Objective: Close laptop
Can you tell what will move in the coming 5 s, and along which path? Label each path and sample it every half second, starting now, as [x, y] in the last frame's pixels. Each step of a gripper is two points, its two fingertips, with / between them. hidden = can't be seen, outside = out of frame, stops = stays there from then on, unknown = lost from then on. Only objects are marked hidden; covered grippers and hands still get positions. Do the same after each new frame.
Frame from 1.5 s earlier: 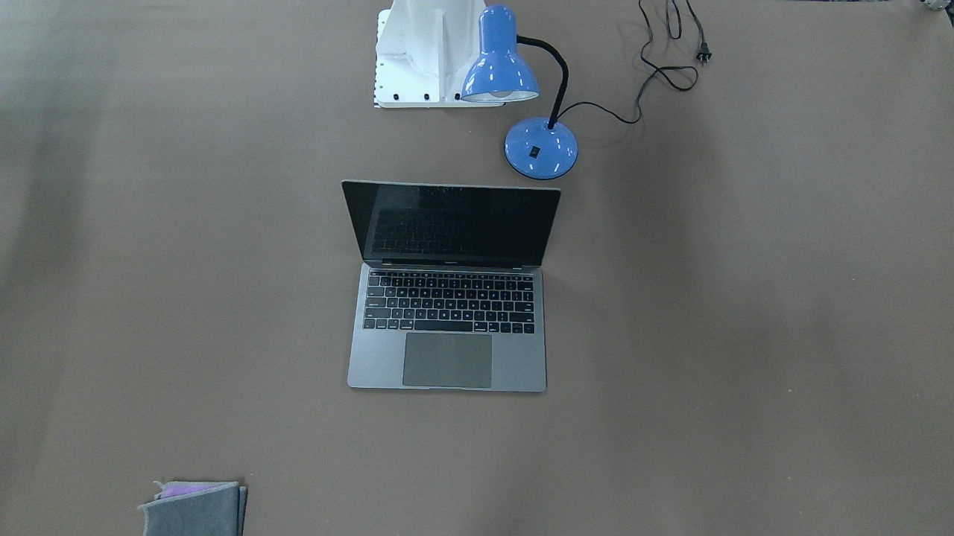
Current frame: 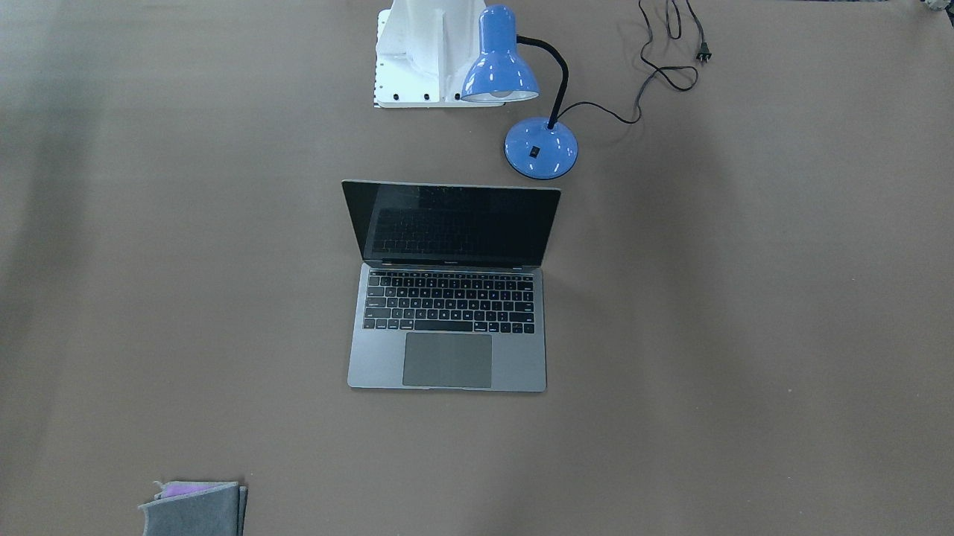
robot's left gripper: outside outside outside [889, 249]/[833, 212] [737, 223]/[726, 215] [631, 185]/[631, 185] [562, 155]/[562, 155] [528, 159]/[528, 159] [516, 171]/[516, 171] [518, 175]/[518, 175] [535, 193]/[535, 193]
robot's right gripper: outside outside outside [37, 171]/outside [121, 155]/[120, 156] [222, 138]/[222, 138] [315, 137]/[315, 137] [350, 140]/[350, 140] [352, 150]/[352, 150] [354, 161]/[354, 161] [356, 172]/[356, 172]

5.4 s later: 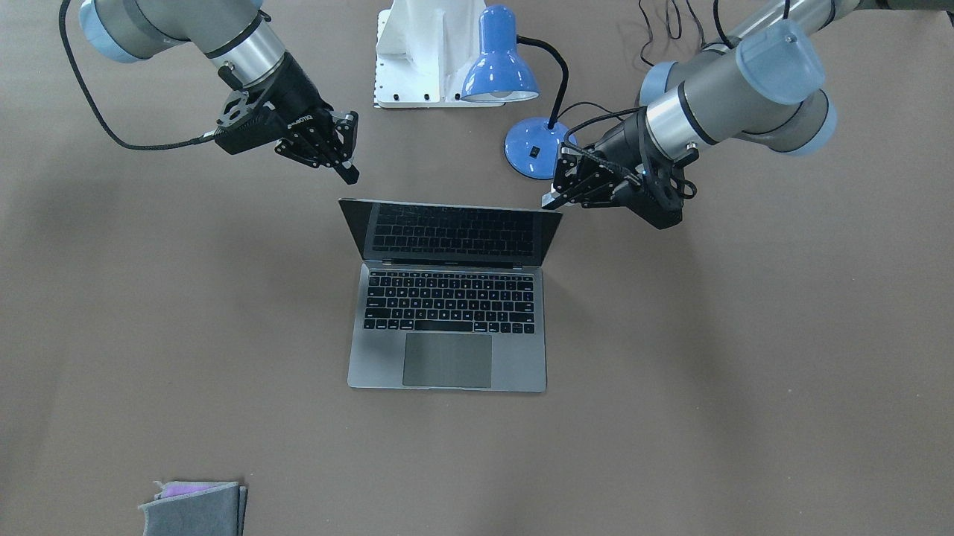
silver laptop: [450, 295] [450, 307] [449, 320] stops
robot's left gripper: [542, 205]/[542, 205] [542, 229]/[542, 229] [541, 243]/[541, 243] [540, 274]/[540, 274] [539, 310]/[539, 310] [541, 349]/[541, 349] [537, 358]/[537, 358] [547, 313]/[546, 313] [669, 282]/[631, 274] [870, 256]/[804, 237] outside/[951, 187]
robot's right gripper: [359, 176]/[359, 176] [356, 212]/[356, 212] [350, 246]/[350, 246] [355, 268]/[355, 268] [356, 293]/[356, 293] [359, 325]/[359, 325] [352, 339]/[352, 339] [307, 341]/[307, 341] [178, 339]/[136, 335] [4, 275]/outside outside

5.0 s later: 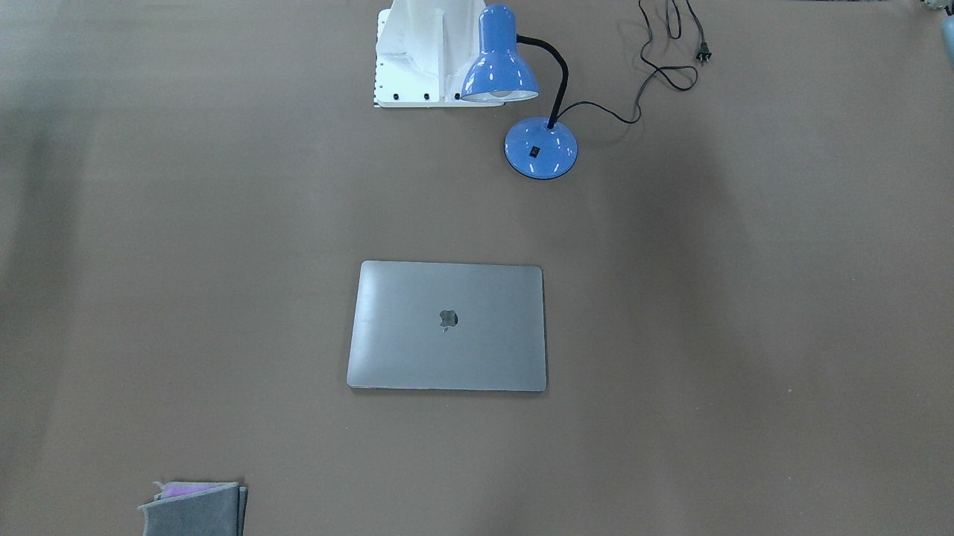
robot's left gripper: outside/[949, 188] outside outside stops

